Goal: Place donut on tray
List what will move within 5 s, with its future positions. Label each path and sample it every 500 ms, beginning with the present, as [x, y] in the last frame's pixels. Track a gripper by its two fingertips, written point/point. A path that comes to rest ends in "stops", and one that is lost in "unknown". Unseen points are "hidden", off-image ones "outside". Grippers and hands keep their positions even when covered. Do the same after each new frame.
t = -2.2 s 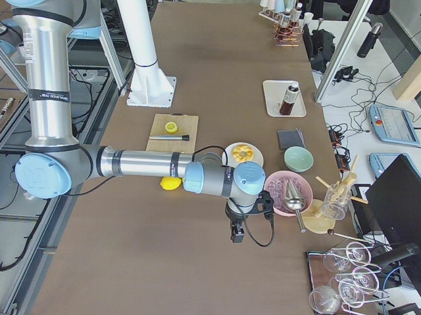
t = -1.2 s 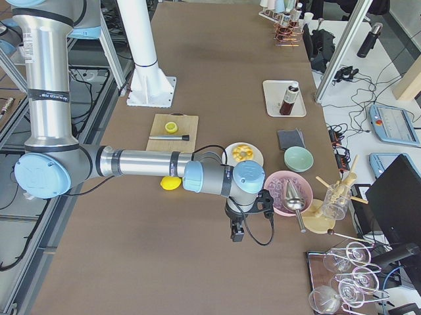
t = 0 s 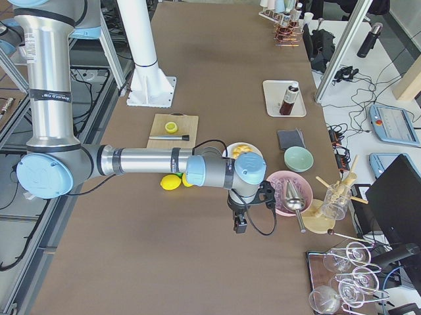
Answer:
white plate with yellow donut: [243, 159] [243, 159] [243, 159] [243, 159] [243, 159] [243, 159] [243, 159] [241, 157] [246, 140] [256, 113] [256, 84]
robot's left gripper: outside outside outside outside/[246, 4] [249, 1]/[246, 6] [249, 1]/[246, 5] [249, 1]/[246, 5] [250, 1]/[247, 5] [250, 1]/[247, 5] [252, 3]/[251, 6] [250, 13]/[251, 14]
robot's right gripper: [232, 205]/[237, 229] [235, 191]/[241, 212] [233, 185]/[240, 206] [233, 180]/[239, 201] [234, 176]/[235, 194] [239, 168]/[238, 184] [239, 170]/[237, 181] [238, 172]/[238, 176] [242, 164]/[241, 165] [249, 129]/[249, 130] [249, 92]/[249, 93]

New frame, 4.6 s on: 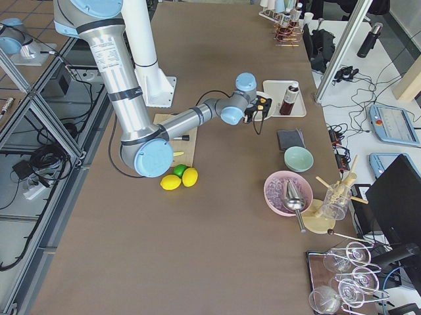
white plate with yellow donut: [259, 106] [256, 76] [251, 56] [247, 45] [247, 44] [248, 43] [248, 43] [248, 44] [249, 45] [264, 53] [284, 63]
robot's left gripper: [252, 4]/[252, 7] [249, 16]/[251, 16] [247, 26]/[249, 27] [244, 31]/[246, 32] [242, 35]/[243, 36] [242, 36]/[242, 36] [242, 36]/[242, 36] [242, 36]/[242, 36] [243, 38]/[243, 38] [256, 44]/[256, 44] [271, 56]/[271, 56]
robot's right gripper: [251, 119]/[251, 119] [247, 85]/[246, 85] [237, 61]/[237, 62] [235, 51]/[234, 51] [235, 49]/[234, 49] [236, 49]/[236, 49] [236, 48]/[235, 48] [236, 47]/[235, 48] [239, 43]/[232, 51] [237, 54]/[230, 65] [245, 82]/[242, 94]

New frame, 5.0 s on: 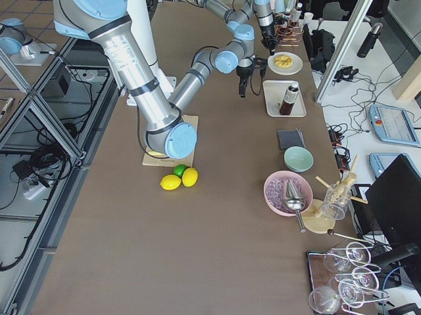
white plate with yellow donut: [285, 63] [284, 75] [284, 84] [283, 87] [281, 89] stops
robot's left gripper: [272, 57]/[272, 57] [272, 72]/[272, 72] [270, 80]/[270, 80] [265, 75]/[273, 77] [251, 47]/[256, 51] [248, 15]/[246, 21] outside/[238, 3] outside/[234, 0] outside stops
robot's right gripper: [245, 83]/[242, 96] [251, 117]/[252, 132] [248, 142]/[251, 158] [247, 148]/[251, 165] [250, 167]/[255, 185] [242, 191]/[248, 212] [235, 200]/[240, 223] [233, 203]/[238, 225] stops

